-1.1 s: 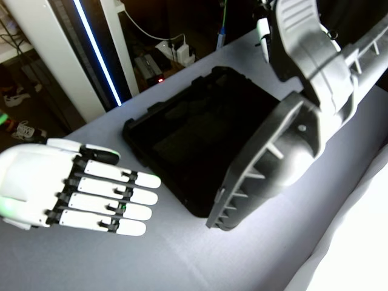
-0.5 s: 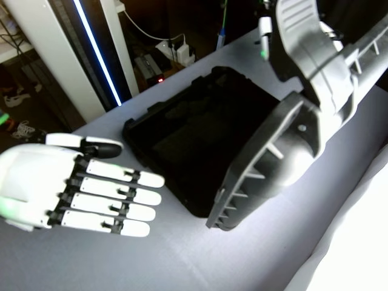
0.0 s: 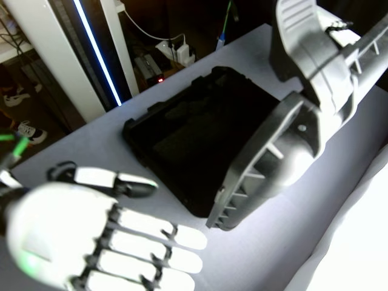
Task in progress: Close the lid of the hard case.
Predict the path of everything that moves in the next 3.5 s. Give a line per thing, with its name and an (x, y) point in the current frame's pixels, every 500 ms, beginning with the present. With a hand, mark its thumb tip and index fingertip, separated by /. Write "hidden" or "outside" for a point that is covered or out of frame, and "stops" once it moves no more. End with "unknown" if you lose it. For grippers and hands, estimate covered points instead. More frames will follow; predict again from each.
black hard case lid: (308, 123) (308, 122) (292, 109) (248, 104) (215, 110) (215, 119) (214, 128) (214, 132)
left robot hand: (157, 187)/(206, 241) (187, 187)/(247, 246) (192, 164)/(256, 215) (170, 139)/(232, 175) (149, 127)/(207, 152) (140, 130)/(192, 159) (131, 133)/(177, 165) (129, 129)/(171, 157)
right robot hand: (289, 67)/(344, 76) (296, 83)/(355, 93) (300, 78)/(362, 86) (286, 62)/(344, 72) (269, 53)/(322, 64) (261, 52)/(313, 60) (254, 50)/(304, 56) (250, 49)/(303, 52)

